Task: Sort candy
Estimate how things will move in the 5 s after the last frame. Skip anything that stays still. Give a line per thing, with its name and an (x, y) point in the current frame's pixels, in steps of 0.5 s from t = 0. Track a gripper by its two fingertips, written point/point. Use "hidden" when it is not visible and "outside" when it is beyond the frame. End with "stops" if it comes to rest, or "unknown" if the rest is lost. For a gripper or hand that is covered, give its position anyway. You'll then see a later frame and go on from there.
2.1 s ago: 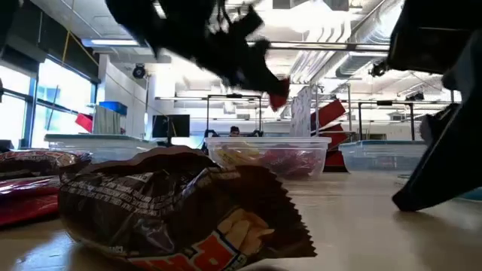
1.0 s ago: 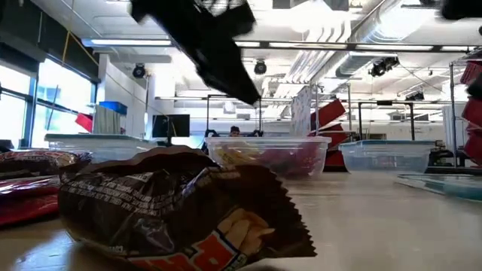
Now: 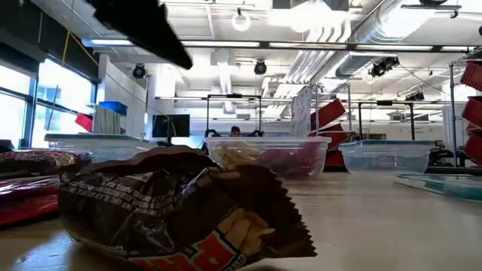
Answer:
clear lid with teal rim: (456, 186) (456, 186) (455, 185) (455, 160) (423, 111) (350, 62) (275, 37) (244, 37) (229, 38) (216, 39) (188, 45)
left gripper: (188, 69)/(192, 64) (130, 126)/(136, 121) (130, 131)/(137, 125) (131, 89)/(136, 84) (132, 62)/(136, 57) (142, 75)/(146, 70) (163, 97)/(166, 91) (179, 111)/(181, 105) (184, 128)/(186, 124) (182, 132)/(186, 126) (185, 128)/(188, 120)

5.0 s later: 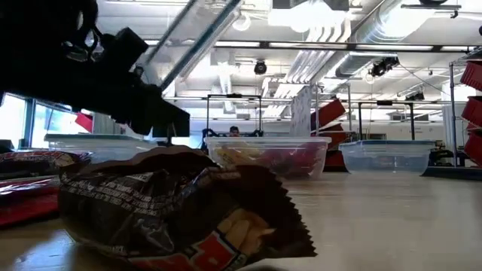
red candy packet: (304, 157) (304, 157) (301, 158) (307, 158) (319, 158) (342, 158) (343, 158) (343, 158) (334, 158) stops
clear plastic tub of candy: (268, 158) (268, 158) (264, 158) (277, 158) (285, 159) (311, 159) (315, 159) (312, 159) (293, 158) stops
clear lid with teal rim: (188, 45) (218, 44) (267, 103) (264, 104) (261, 111) (285, 120) (303, 135) (297, 120) (279, 111) (290, 99) (295, 115)
left gripper: (185, 128)/(188, 120) (178, 93)/(182, 88) (203, 120)/(206, 116) (197, 122)/(200, 118) (193, 111)/(195, 107) (192, 117)/(195, 114) (193, 117)/(196, 114) (194, 119)/(197, 115) (189, 119)/(192, 115) (207, 103)/(211, 99) (219, 125)/(223, 120)
right gripper: outside (270, 11)/(274, 14) (295, 57)/(300, 56) (292, 60)/(298, 57) (298, 78)/(304, 81) (330, 92)/(334, 93) (354, 133)/(360, 136) (357, 131)/(364, 135) (340, 114)/(349, 118) (353, 95)/(361, 101) (359, 111)/(367, 114)

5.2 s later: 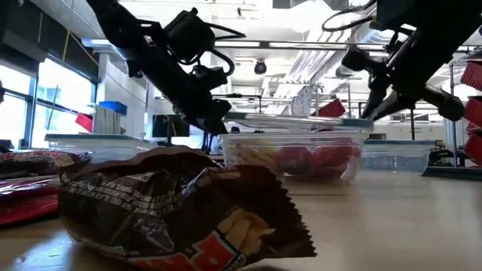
red candy packet: (334, 158) (331, 159) (320, 159) (308, 159) (299, 158) (277, 157) (268, 156) stops
clear plastic tub of candy: (293, 158) (288, 158) (276, 157) (272, 156) stops
clear lid with teal rim: (297, 123) (293, 127) (281, 128) (275, 127) (274, 125) (269, 119) (266, 116) (266, 123) stops
left gripper: (224, 135)/(227, 131) (216, 139)/(220, 134) (214, 134)/(218, 130) (213, 132)/(218, 128) (212, 130)/(217, 126) (211, 128)/(216, 125) (207, 121)/(213, 118) (170, 114)/(175, 110) (156, 153)/(163, 148) (166, 157)/(178, 151) (179, 143)/(194, 135)
right gripper: (361, 119)/(370, 121) (355, 121)/(364, 124) (347, 123)/(355, 127) (340, 120)/(351, 131) (337, 114)/(351, 130) (319, 100)/(339, 114) (320, 94)/(339, 113) (346, 71)/(367, 98) (332, 99)/(354, 112) (319, 117)/(347, 128) (322, 115)/(351, 128)

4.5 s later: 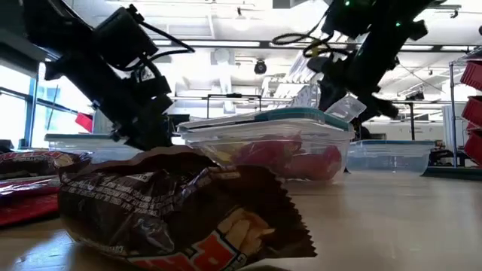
red candy packet: (268, 156) (270, 156) (274, 156) (271, 156) (261, 156) (249, 156) (237, 156) (235, 156) (234, 156) (230, 156) (221, 156)
clear plastic tub of candy: (267, 156) (270, 155) (274, 155) (271, 155) (258, 155) (262, 156) (266, 156) (268, 157) (268, 157) (263, 157) (256, 157)
clear lid with teal rim: (266, 123) (269, 124) (274, 124) (270, 125) (257, 126) (262, 125) (268, 122) (269, 121) (269, 121) (264, 121) (256, 121)
left gripper: (166, 158)/(177, 152) (179, 143)/(193, 136) (190, 135)/(205, 127) (195, 123)/(207, 116) (187, 114)/(193, 111) (180, 133)/(186, 130) (176, 136)/(182, 133) (171, 139)/(177, 136) (169, 146)/(175, 142) (186, 145)/(191, 141) (186, 146)/(191, 142)
right gripper: (319, 117)/(346, 128) (322, 115)/(351, 128) (326, 111)/(356, 126) (324, 107)/(351, 121) (304, 98)/(323, 113) (279, 103)/(306, 119) (269, 111)/(305, 125) (288, 105)/(315, 116) (322, 98)/(331, 104) (330, 128)/(340, 135) (318, 139)/(326, 148)

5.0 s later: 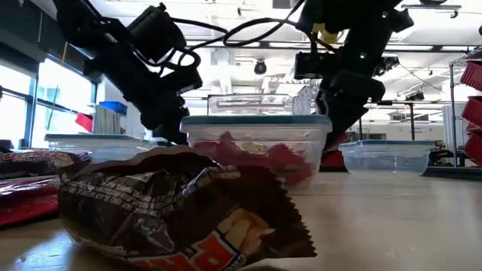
red candy packet: (221, 156) (260, 156) (274, 157) (362, 160) (428, 163) (430, 163) (406, 163) (382, 164) (377, 164) (377, 164) hidden
clear plastic tub of candy: (256, 157) (263, 155) (266, 155) (319, 155) (357, 155) (357, 156) (336, 154) (324, 156) (322, 157) (322, 157) (440, 153)
clear lid with teal rim: (256, 121) (264, 124) (266, 126) (319, 113) (357, 104) (357, 103) (336, 104) (325, 116) (322, 119) (322, 119) (438, 108)
left gripper: (186, 146)/(191, 142) (208, 115)/(212, 112) (212, 124)/(219, 120) (203, 134)/(210, 128) (201, 127)/(206, 121) (202, 124)/(206, 120) (198, 140)/(204, 135) (203, 141)/(208, 136) (207, 124)/(210, 120) (176, 81)/(181, 76) (156, 61)/(159, 56)
right gripper: (318, 139)/(326, 148) (318, 100)/(325, 107) (339, 104)/(347, 108) (349, 114)/(361, 117) (396, 113)/(410, 117) (456, 114)/(471, 120) (434, 120)/(452, 126) (417, 107)/(434, 110) (325, 76)/(334, 83) (273, 117)/(287, 122) (408, 112)/(427, 114)

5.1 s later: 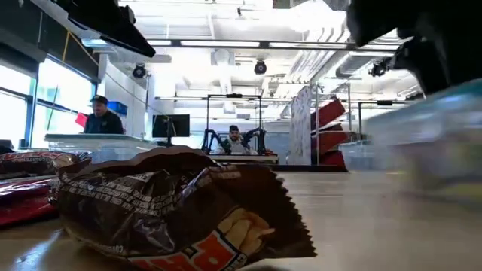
clear plastic tub of candy: (463, 152) (478, 151) (478, 151) (480, 147) stops
clear lid with teal rim: (461, 105) (478, 114) stops
empty clear container with teal lid: (386, 157) (386, 157) (386, 157) (386, 157) (386, 157) (386, 157) (386, 157) (382, 156) (360, 150) (338, 147) (318, 150)
left gripper: (151, 57)/(155, 52) (157, 55)/(161, 50) (147, 59)/(151, 54) (148, 59)/(152, 54) (151, 56)/(155, 51) (153, 55)/(156, 49) (156, 53)/(159, 48) (159, 55)/(162, 50) (164, 60)/(169, 54) (169, 69)/(174, 64) (173, 84)/(177, 80)
right gripper: (435, 111)/(455, 113) (408, 108)/(418, 116) (435, 103)/(450, 114) (467, 111)/(476, 119) (419, 107)/(426, 113) (375, 112)/(389, 101) (376, 131)/(388, 122) (362, 139)/(371, 133) (343, 123)/(350, 119) (329, 114)/(335, 112) (322, 117)/(328, 117)

